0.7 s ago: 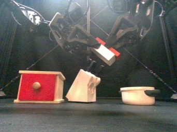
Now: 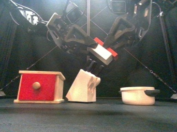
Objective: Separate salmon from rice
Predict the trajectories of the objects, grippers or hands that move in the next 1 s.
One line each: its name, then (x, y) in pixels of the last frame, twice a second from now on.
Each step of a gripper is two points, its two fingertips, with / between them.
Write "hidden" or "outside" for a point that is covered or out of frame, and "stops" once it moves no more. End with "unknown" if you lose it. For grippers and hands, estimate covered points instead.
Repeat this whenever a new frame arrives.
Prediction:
white rice block: (100, 53) (94, 55) (88, 52)
orange-red salmon slice: (106, 49) (106, 52) (108, 53)
left gripper: (97, 47)/(94, 52) (90, 48)/(89, 53) (84, 45)/(82, 51)
right gripper: (105, 48)/(106, 52) (106, 52)/(108, 55) (108, 53)/(109, 56)

